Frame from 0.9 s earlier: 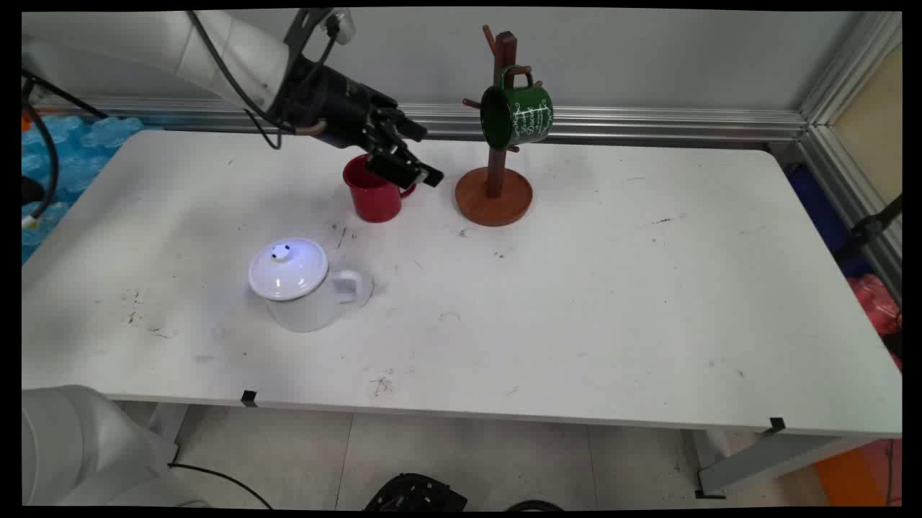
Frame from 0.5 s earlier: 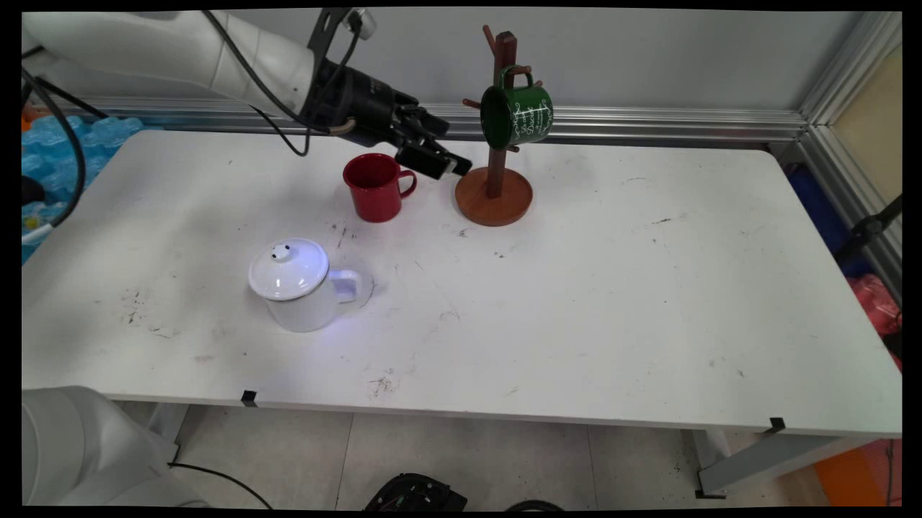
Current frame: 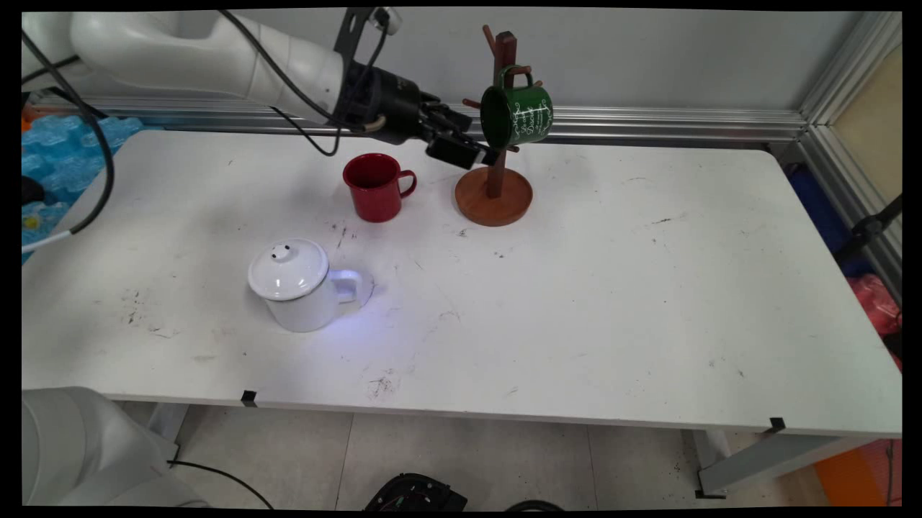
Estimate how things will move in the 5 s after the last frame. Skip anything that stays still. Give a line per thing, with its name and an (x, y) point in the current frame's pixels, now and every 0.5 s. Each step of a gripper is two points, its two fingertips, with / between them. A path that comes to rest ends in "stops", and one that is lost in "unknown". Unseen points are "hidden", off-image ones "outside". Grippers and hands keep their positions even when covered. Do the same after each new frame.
green mug with white lettering: (517, 112) (517, 112) (517, 112) (517, 111) (518, 109) (524, 107) (533, 104) (543, 102) (540, 101) (520, 101) (502, 117)
black robot gripper: (494, 157)/(470, 122) (517, 149)/(490, 116) (530, 141)/(502, 110) (531, 132)/(517, 113) (531, 127)/(523, 116) (537, 125)/(530, 116) (545, 124)/(538, 116) (554, 124)/(547, 115) (550, 125)/(545, 115) (526, 129)/(522, 119) (502, 146)/(500, 135)

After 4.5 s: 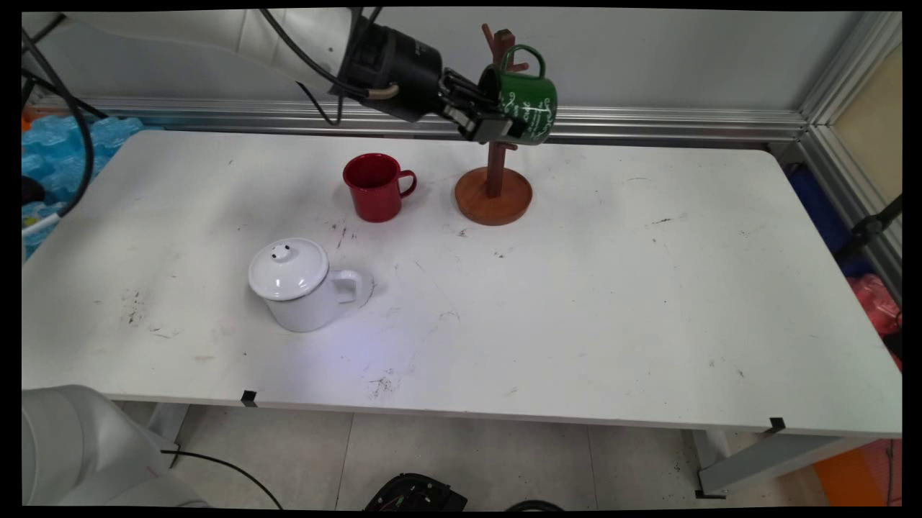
green mug with white lettering: (519, 101) (501, 118) (484, 136) (468, 152) (454, 167) (437, 184) (421, 208) (410, 224) (402, 235) (401, 248) (401, 253)
black robot gripper: (524, 129)/(520, 119) (501, 147)/(498, 136) (477, 165)/(477, 153) (459, 181)/(459, 170) (442, 196)/(444, 184) (424, 211)/(427, 200) (410, 234)/(412, 223) (400, 250)/(402, 239) (395, 262)/(398, 250) (400, 273)/(402, 261) (405, 278)/(405, 266)

